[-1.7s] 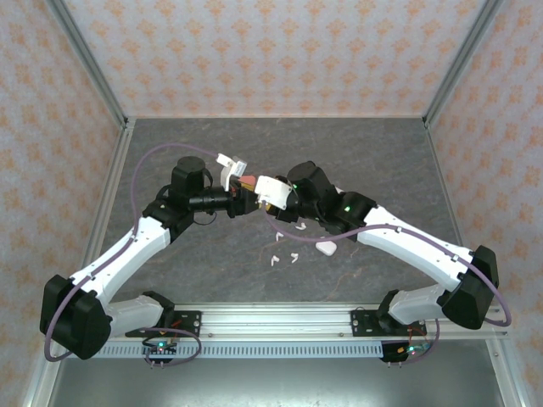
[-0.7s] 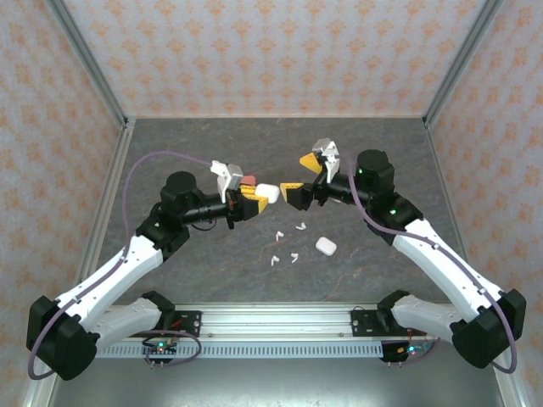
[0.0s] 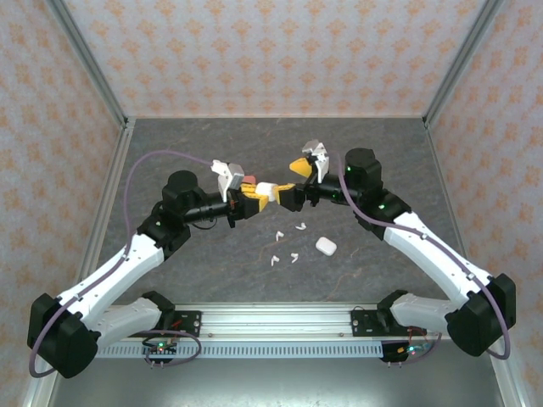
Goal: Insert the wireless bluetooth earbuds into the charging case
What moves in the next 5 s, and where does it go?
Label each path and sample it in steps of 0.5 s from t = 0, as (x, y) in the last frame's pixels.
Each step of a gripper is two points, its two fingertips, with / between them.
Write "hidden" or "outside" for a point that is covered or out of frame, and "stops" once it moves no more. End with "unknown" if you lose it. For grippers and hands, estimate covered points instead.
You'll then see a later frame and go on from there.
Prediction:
white charging case: (266, 192) (267, 190) (268, 192) (263, 197) (260, 200) (260, 201) (260, 201) (260, 201) (262, 199) (267, 198) (274, 198)
white earbud: hidden hidden hidden hidden hidden hidden hidden hidden hidden (287, 177) (276, 187)
robot's left gripper: (265, 193)/(267, 197) (266, 193)/(268, 197) (266, 196)/(269, 200) (262, 201)/(264, 205) (257, 205)/(259, 209) (258, 205)/(260, 209) (258, 205)/(260, 209) (258, 205)/(260, 209) (258, 203)/(260, 207) (264, 201)/(266, 204) (272, 201)/(274, 204)
robot's right gripper: (274, 189)/(290, 167) (273, 186)/(291, 167) (273, 179)/(292, 162) (286, 177)/(306, 167) (276, 190)/(291, 186) (264, 192)/(276, 189) (263, 194)/(271, 191) (267, 193)/(271, 192) (274, 194)/(277, 192) (287, 166)/(291, 164) (277, 173)/(280, 170)

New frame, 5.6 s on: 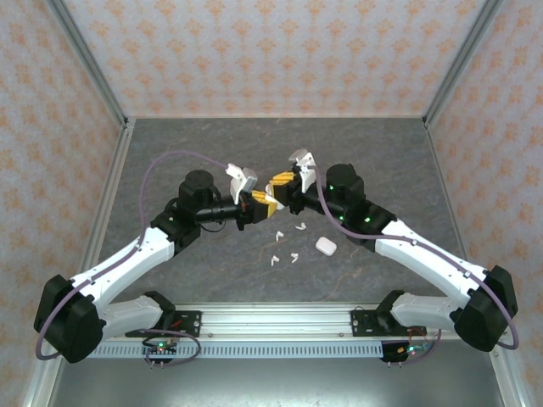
white charging case: (274, 198) (274, 198) (274, 198) hidden (269, 196) (263, 195) (260, 196) (259, 197) (258, 196) (260, 195) (266, 194)
white earbud: (271, 191) (271, 197) hidden hidden hidden (258, 195) (255, 196) (254, 197) (253, 196) (255, 196) (260, 195)
white earbud: hidden hidden hidden hidden hidden (290, 187) (290, 187) (290, 187) (290, 187) (293, 184) (296, 176)
robot's left gripper: (274, 201)/(276, 204) (274, 201)/(276, 205) (274, 201)/(276, 205) (273, 200)/(275, 203) (269, 199)/(271, 203) (259, 199)/(261, 204) (257, 200)/(259, 206) (257, 201)/(259, 206) (256, 200)/(258, 205) (255, 199)/(258, 204) (265, 200)/(267, 204)
robot's right gripper: (271, 183)/(274, 179) (269, 188)/(272, 185) (266, 191)/(271, 186) (263, 187)/(272, 178) (287, 161)/(302, 155) (298, 175)/(316, 175) (288, 176)/(302, 176) (287, 184)/(297, 184) (288, 184)/(294, 184) (294, 186)/(298, 186) (298, 165)/(302, 162)

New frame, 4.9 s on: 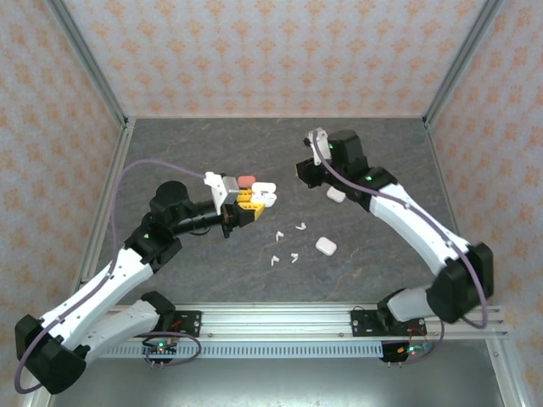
white earbud: (297, 176) (294, 180) (282, 189) (280, 191) (278, 193) (276, 194) hidden (275, 193) stops
robot's right gripper: (298, 166)/(302, 164) (292, 170)/(295, 166) (282, 181)/(286, 175) (283, 184)/(286, 179) (280, 189)/(283, 184) (278, 194)/(282, 186) (274, 194)/(279, 184) (272, 193)/(279, 178) (281, 180)/(296, 157) (270, 195)/(278, 177) (269, 210)/(273, 189)

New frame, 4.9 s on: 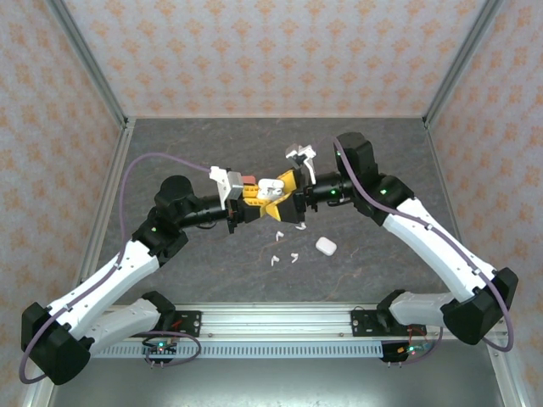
white charging case: (270, 190) (259, 190) (249, 190) (242, 194) (246, 210) stops
white charging case: (326, 246) (326, 246) (326, 246) (326, 246) (326, 246) (326, 246) (326, 246) (325, 248) (323, 249) hidden (305, 194)
robot's left gripper: (268, 195)/(270, 200) (269, 196)/(270, 201) (255, 187)/(258, 190) (238, 198)/(242, 198) (245, 213)/(248, 213) (241, 214)/(253, 213) (232, 203)/(249, 202) (226, 195)/(245, 194) (226, 195)/(245, 195) (225, 196)/(244, 195) (230, 183)/(248, 186)
robot's right gripper: (268, 209)/(272, 189) (275, 211)/(280, 185) (297, 171)/(321, 163) (306, 170)/(330, 175) (309, 175)/(335, 179) (319, 198)/(349, 200) (312, 237)/(338, 233) (310, 242)/(335, 238) (310, 251)/(329, 248) (315, 252)/(328, 250) (310, 220)/(321, 215)

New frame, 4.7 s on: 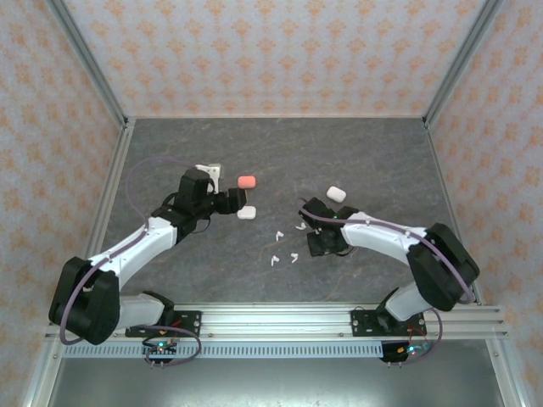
white charging case: hidden (305, 194) (292, 188) (290, 188) (290, 188) (288, 187) (281, 189) (279, 188) (278, 186) (277, 188) (270, 193)
robot's left gripper: (223, 193)/(243, 194) (240, 177)/(256, 182) (266, 183)/(277, 191) (280, 188)/(288, 194) (286, 190)/(290, 193) (283, 188)/(286, 190) (275, 192)/(278, 195) (274, 190)/(277, 193) (273, 188)/(275, 192) (273, 192)/(276, 195) (263, 201)/(265, 205)
robot's right gripper: (317, 248)/(329, 245) (305, 203)/(315, 196) (293, 196)/(299, 185) (291, 196)/(297, 184) (290, 196)/(296, 185) (287, 204)/(306, 174) (295, 189)/(314, 168) (289, 188)/(306, 172) (287, 181)/(305, 165) (288, 179)/(307, 165) (298, 188)/(313, 185)

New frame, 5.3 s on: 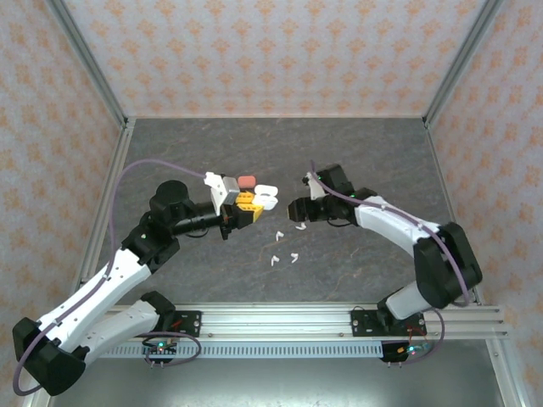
white earbud: (279, 236) (279, 236) (279, 236) (278, 237) (279, 241) (284, 219) (280, 207) (274, 199) (269, 192) (265, 195) hidden
robot's right gripper: (290, 213)/(304, 212) (272, 226)/(284, 223) (273, 231)/(281, 229) (274, 233)/(280, 231) (277, 235)/(281, 234) (284, 209)/(288, 207) (294, 175)/(298, 173) (273, 176)/(277, 174) (269, 184)/(273, 182) (264, 191)/(269, 188) (269, 177)/(282, 171)

